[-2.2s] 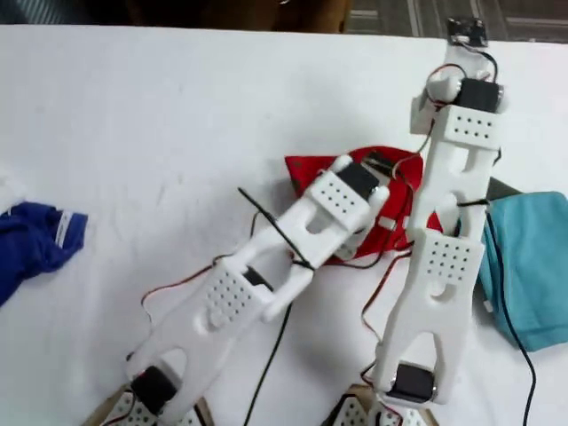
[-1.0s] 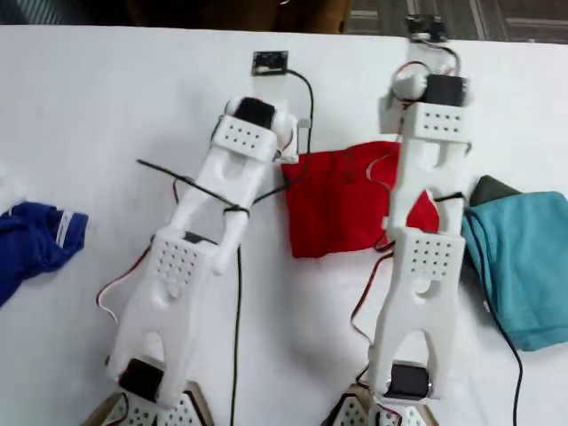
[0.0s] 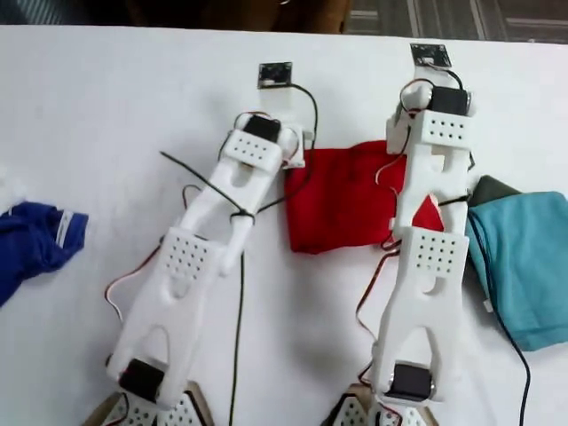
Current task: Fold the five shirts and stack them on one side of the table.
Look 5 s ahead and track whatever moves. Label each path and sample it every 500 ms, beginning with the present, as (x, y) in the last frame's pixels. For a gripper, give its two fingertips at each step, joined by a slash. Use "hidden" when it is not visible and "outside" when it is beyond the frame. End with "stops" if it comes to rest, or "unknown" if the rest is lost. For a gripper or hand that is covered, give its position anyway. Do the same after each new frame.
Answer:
right gripper: (410, 173)/(421, 175) (396, 170)/(407, 171) (397, 173)/(408, 174) (408, 179)/(419, 181) (407, 182)/(418, 184) (406, 185)/(416, 187) (422, 192)/(433, 194) (391, 202)/(402, 204) (407, 218)/(418, 221) (420, 197)/(430, 200) (424, 169)/(435, 171)

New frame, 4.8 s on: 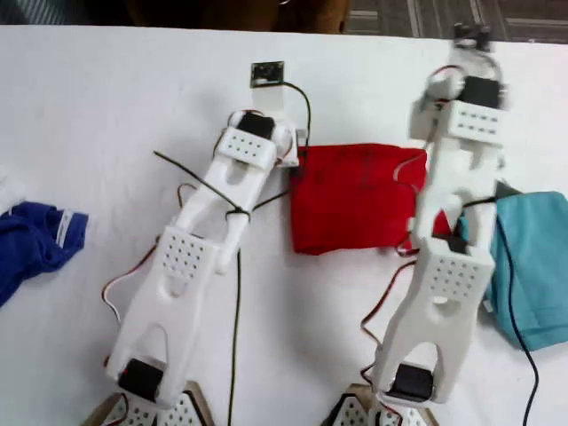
left gripper: (282, 180)/(272, 178) (282, 180)/(272, 178) (243, 196)/(233, 193) (203, 212)/(193, 209) (163, 227)/(153, 225) (160, 236)/(149, 233) stops
right gripper: (436, 166)/(446, 169) (406, 173)/(417, 175) (420, 200)/(431, 203) (434, 227)/(444, 232) (447, 255)/(458, 260) (426, 206)/(438, 209) (407, 197)/(427, 201) (399, 187)/(423, 192) (397, 180)/(416, 195) (406, 183)/(422, 195) (414, 187)/(427, 195)

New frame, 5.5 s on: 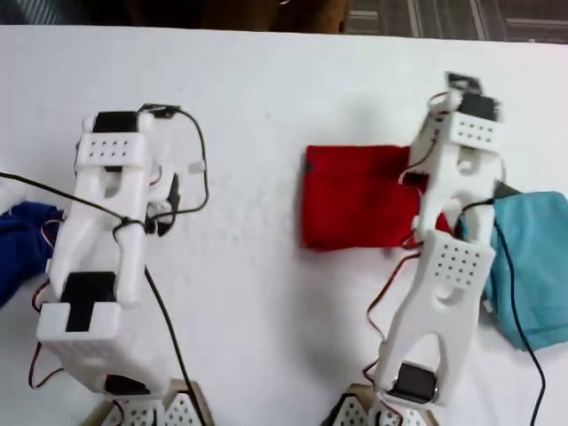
red shirt: (375, 197) (428, 196) (490, 210) (532, 230) (542, 246) (543, 249) stops
left gripper: (161, 235)/(149, 233) (161, 235)/(149, 233) (161, 235)/(149, 233) (161, 235)/(149, 233) (161, 235)/(149, 233) (157, 235)/(145, 233) (141, 236)/(130, 234) outside outside outside outside
right gripper: (423, 190)/(432, 195) (482, 185)/(491, 191) outside outside outside outside outside outside outside outside outside

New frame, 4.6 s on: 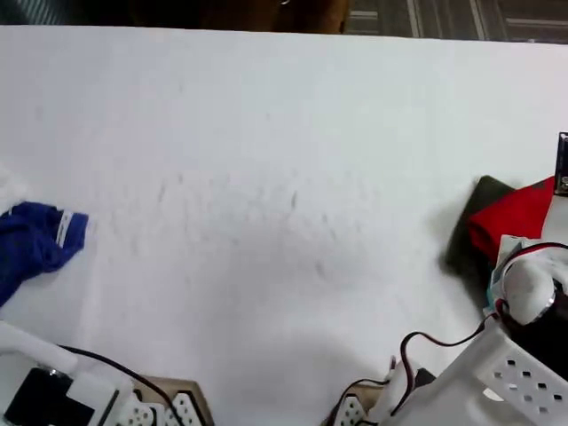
white shirt: (4, 190) (4, 190) (4, 190) hidden hidden (5, 179) (5, 179) (5, 179) (9, 178) (48, 173) (171, 167)
left gripper: outside outside outside outside (67, 192)/(53, 193) (135, 205)/(123, 201) outside outside outside (79, 176)/(67, 179) (203, 153)/(191, 148)
right gripper: outside outside (524, 266)/(535, 272) (521, 248)/(533, 253) (519, 230)/(531, 235) (526, 227)/(538, 233) (535, 232)/(547, 237) stops

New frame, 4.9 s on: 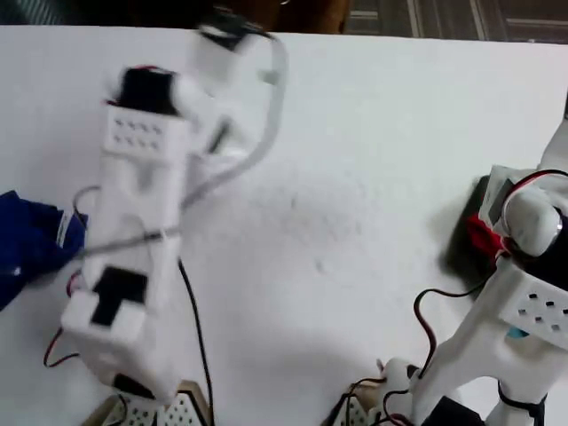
white shirt: (169, 164) (182, 178) (172, 180) (162, 183) (153, 186) (154, 186) (154, 186) (154, 186) (158, 187) (175, 191) (244, 168)
left gripper: (209, 157)/(196, 152) (182, 136)/(169, 132) (173, 151)/(161, 149) (164, 167)/(152, 165) (155, 182)/(143, 181) (239, 155)/(226, 151) (212, 141)/(199, 136) (171, 191)/(127, 185) (181, 230)/(141, 221) (214, 207)/(200, 203) (233, 127)/(218, 122)
right gripper: (537, 233)/(548, 238) (537, 244)/(548, 249) stops

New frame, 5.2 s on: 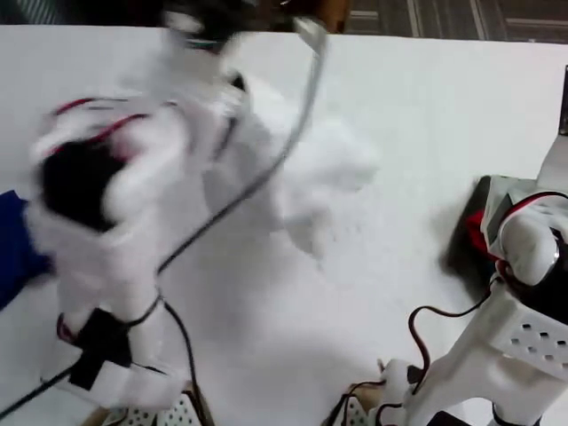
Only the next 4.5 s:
white shirt: (273, 158) (157, 159) (133, 178) (133, 178) (133, 178) (136, 174) (165, 163) (261, 126) (277, 120) (253, 167)
left gripper: (240, 93)/(224, 88) (131, 112)/(106, 117) (152, 155)/(111, 159) (172, 168)/(131, 162) (191, 182)/(151, 166) (172, 192)/(149, 180) (184, 182)/(173, 175) (256, 132)/(245, 125) (265, 98)/(239, 96) (249, 102)/(204, 105)
right gripper: (535, 246)/(547, 251) (534, 245)/(545, 250) (526, 242)/(538, 247) (512, 236)/(524, 240) (497, 230)/(510, 234) (493, 227)/(505, 231) (493, 226)/(506, 230) (500, 228)/(513, 232) (510, 231)/(523, 235) (510, 231)/(523, 235)

